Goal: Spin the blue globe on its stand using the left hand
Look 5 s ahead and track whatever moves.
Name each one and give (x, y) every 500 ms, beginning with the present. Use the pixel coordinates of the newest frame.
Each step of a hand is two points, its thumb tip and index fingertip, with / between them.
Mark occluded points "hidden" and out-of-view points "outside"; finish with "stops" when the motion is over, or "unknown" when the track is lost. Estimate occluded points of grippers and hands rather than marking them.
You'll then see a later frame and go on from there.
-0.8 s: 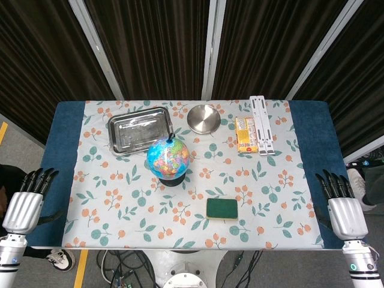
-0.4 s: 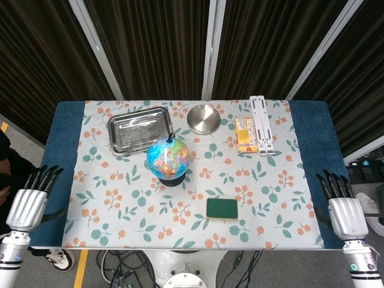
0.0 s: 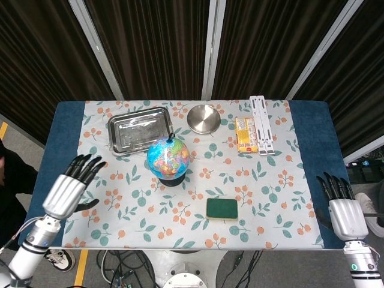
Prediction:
left robot hand: (98, 200)/(106, 163) (137, 196)/(153, 163) (151, 197)/(171, 165) (149, 194)/(167, 162) (141, 190)/(156, 156) (147, 193)/(164, 161) (153, 197)/(172, 165) (141, 193)/(158, 160) (128, 188)/(141, 152) (130, 191)/(142, 156) (145, 197)/(162, 163)

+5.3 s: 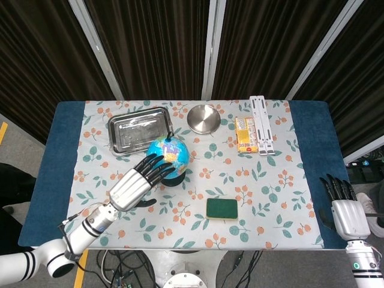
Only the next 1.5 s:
left robot hand: (156, 200)/(175, 169) (151, 197)/(168, 165) (133, 192)/(146, 158) (99, 196)/(104, 159)

